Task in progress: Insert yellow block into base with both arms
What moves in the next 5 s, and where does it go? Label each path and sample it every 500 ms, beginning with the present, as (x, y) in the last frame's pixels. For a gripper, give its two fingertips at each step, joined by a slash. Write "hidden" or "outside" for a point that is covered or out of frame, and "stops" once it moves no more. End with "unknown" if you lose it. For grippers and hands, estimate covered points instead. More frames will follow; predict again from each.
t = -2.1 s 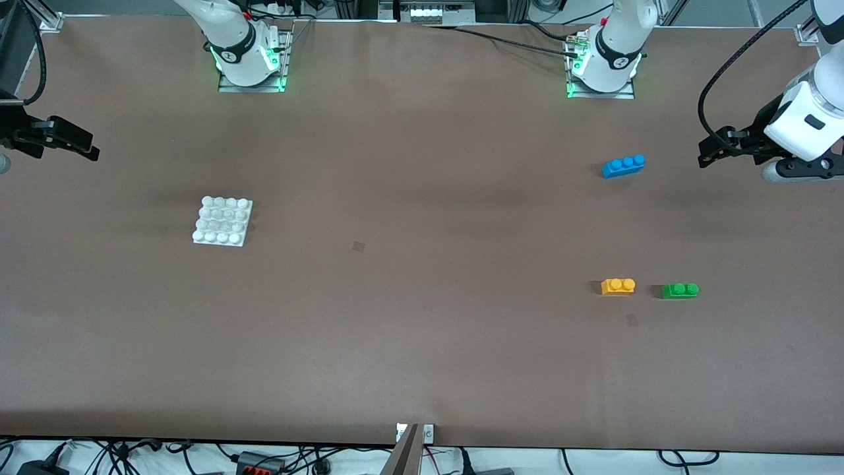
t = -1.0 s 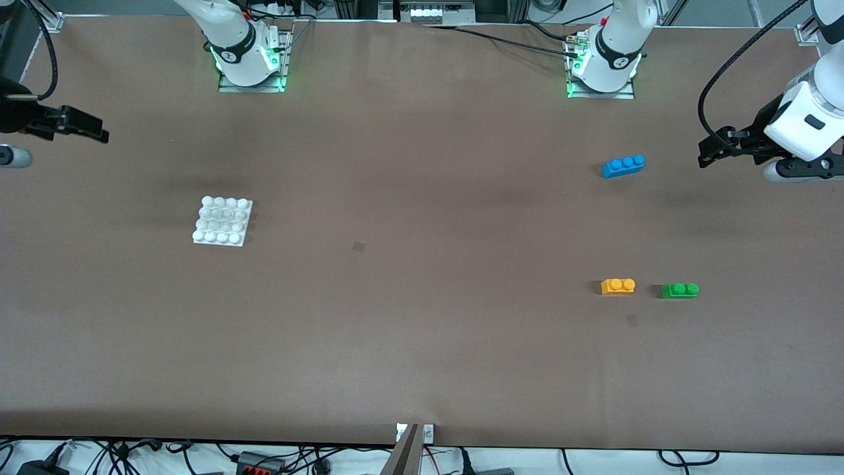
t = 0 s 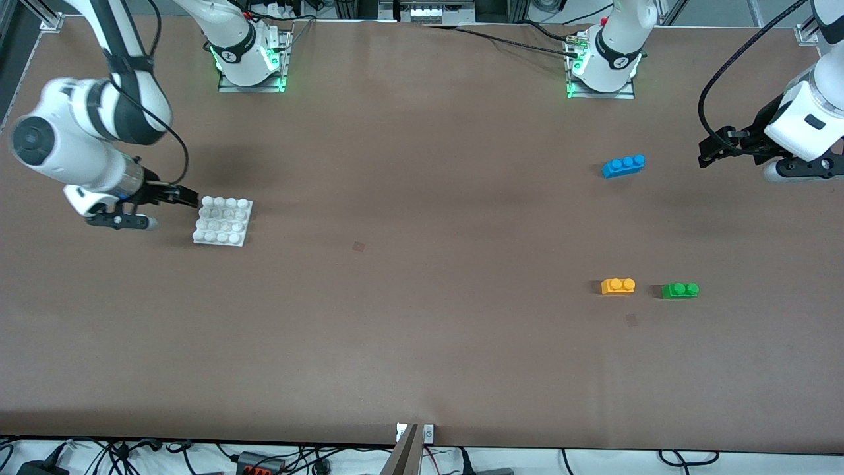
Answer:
white studded base: (223, 222) (223, 222) (223, 222) (223, 222) (222, 222) (222, 222) (237, 222) (264, 222) (322, 224) (380, 224) (414, 223)
robot's left gripper: (702, 163)/(753, 161) (702, 163)/(753, 161) (702, 163)/(753, 161) (702, 163)/(753, 161) (699, 164)/(749, 162) (681, 201)/(727, 200) (627, 261)/(667, 263) (605, 277)/(642, 281) (608, 280)/(644, 284) (604, 284)/(639, 284) (602, 288)/(637, 288)
robot's right gripper: (158, 201)/(194, 204) (186, 213)/(216, 217) (189, 213)/(216, 215) (193, 214)/(218, 215) (198, 215)/(221, 216) (199, 217)/(220, 217) (204, 218)/(226, 217) (244, 220)/(264, 217) (302, 226)/(322, 223) (358, 222)/(379, 220) (407, 215)/(427, 214)

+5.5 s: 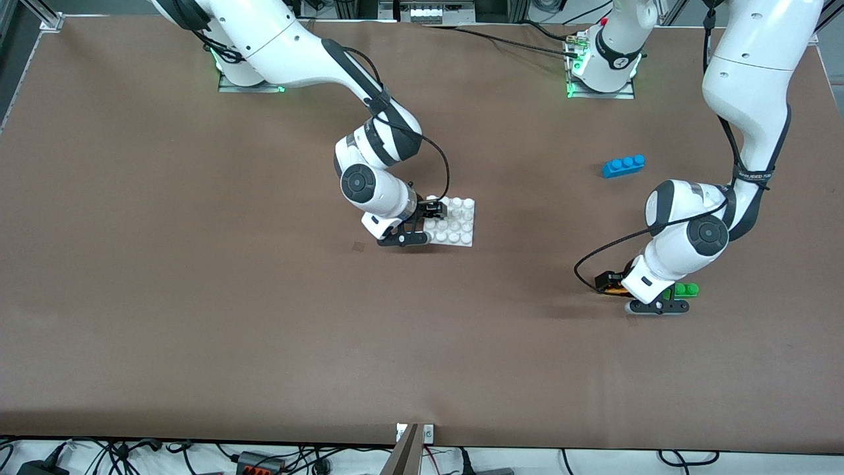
robot's left gripper: (601, 289)/(635, 289) (600, 289)/(633, 289) (605, 290)/(633, 291) (606, 290)/(631, 291) (604, 288)/(630, 289) (593, 279)/(620, 282) (537, 262)/(564, 265) (466, 242)/(493, 245) (445, 228)/(471, 230) (441, 208)/(465, 211) (442, 209)/(467, 213)
robot's right gripper: (416, 218)/(440, 216) (381, 224)/(415, 223) (250, 201)/(293, 197) (107, 142)/(158, 138) (72, 153)/(127, 150) (49, 161)/(105, 157) (18, 149)/(74, 165) (20, 137)/(71, 151) (15, 123)/(73, 130) stops

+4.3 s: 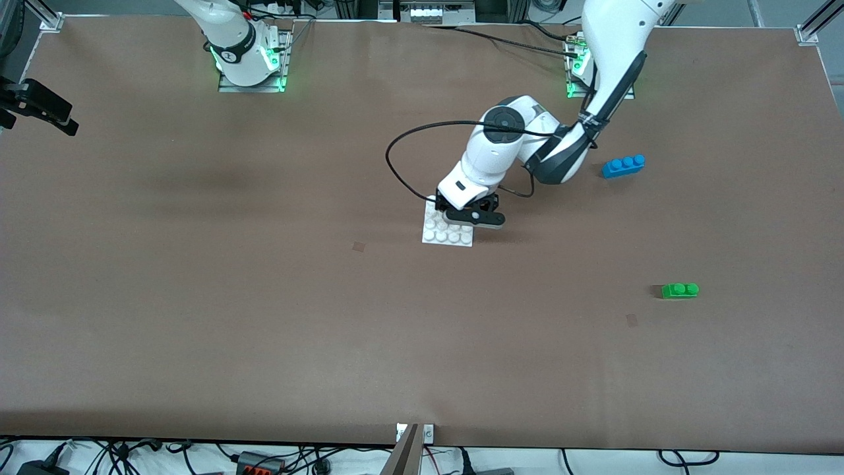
robot's left gripper: (444, 214)/(469, 217) (441, 206)/(465, 211) (441, 213)/(466, 216) (438, 210)/(462, 215) (438, 210)/(463, 215) (456, 230)/(494, 232) (544, 248)/(586, 246) (662, 225)/(710, 219) (683, 191)/(732, 188) (687, 188)/(734, 187) (693, 185)/(741, 184)
robot's right gripper: (15, 124)/(72, 130) (15, 124)/(73, 130) (18, 127)/(76, 133) (24, 131)/(81, 136) (28, 133)/(86, 138) (29, 140)/(87, 144) (30, 141)/(88, 144) (35, 140)/(93, 143) (39, 137)/(97, 140) (24, 135)/(80, 140) (32, 134)/(89, 139)

